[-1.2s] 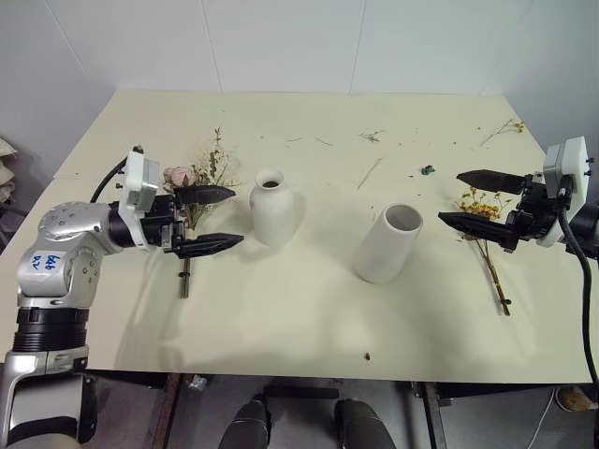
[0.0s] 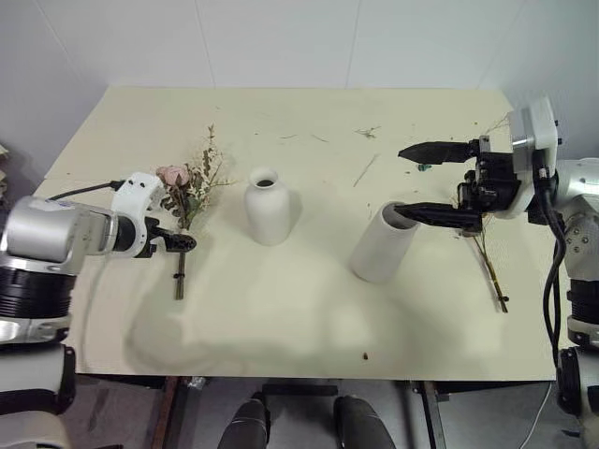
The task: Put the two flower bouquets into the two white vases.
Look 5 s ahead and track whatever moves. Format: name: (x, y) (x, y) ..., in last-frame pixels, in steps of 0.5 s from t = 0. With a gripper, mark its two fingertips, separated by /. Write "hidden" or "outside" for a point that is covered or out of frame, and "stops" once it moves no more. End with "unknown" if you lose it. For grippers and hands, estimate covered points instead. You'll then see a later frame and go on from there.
pink rose bouquet: (191, 198) (191, 198) (186, 143) (212, 69) (243, 18) (261, 60) (270, 96) (278, 110) (268, 109) (260, 109) (259, 109)
yellow dried flower bouquet: (484, 239) (484, 239) (484, 239) (484, 239) (484, 239) (484, 239) (484, 239) (484, 239) (484, 239) (483, 238) (493, 172)
left gripper: (194, 243)/(197, 243) (187, 248)/(191, 248) (185, 204)/(188, 203) (223, 132)/(228, 132) (262, 80)/(269, 82) (267, 116)/(278, 122) (253, 130)/(273, 152) (205, 164)/(216, 207) (224, 173)/(233, 222) (240, 181)/(247, 235) (246, 175)/(254, 230)
right gripper: (398, 154)/(394, 208) (395, 168)/(392, 224) (402, 169)/(397, 224) (413, 166)/(403, 217) (424, 164)/(408, 211) (429, 162)/(410, 210) (437, 160)/(415, 206) (485, 166)/(456, 202) (480, 216)/(464, 232) (475, 257)/(471, 256) (485, 204)/(481, 205)

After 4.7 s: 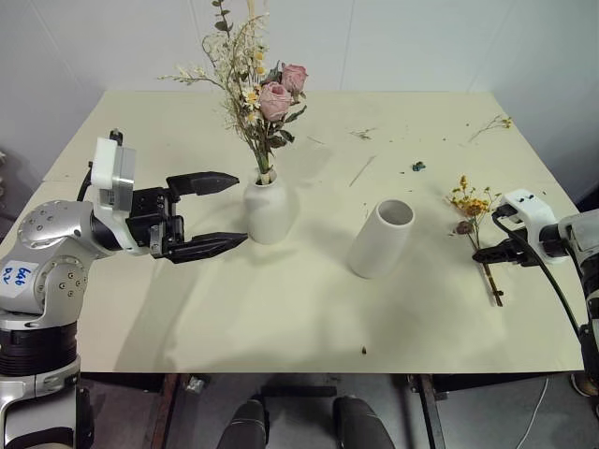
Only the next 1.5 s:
yellow dried flower bouquet: (481, 237) (500, 129) (496, 70) (449, 109)
left gripper: (240, 181)/(248, 236) (251, 172)/(257, 226) (260, 162)/(267, 214) (266, 154)/(275, 206)
right gripper: (475, 257)/(472, 257) (492, 168)/(488, 170) (476, 113)/(470, 117) (423, 154)/(417, 158)

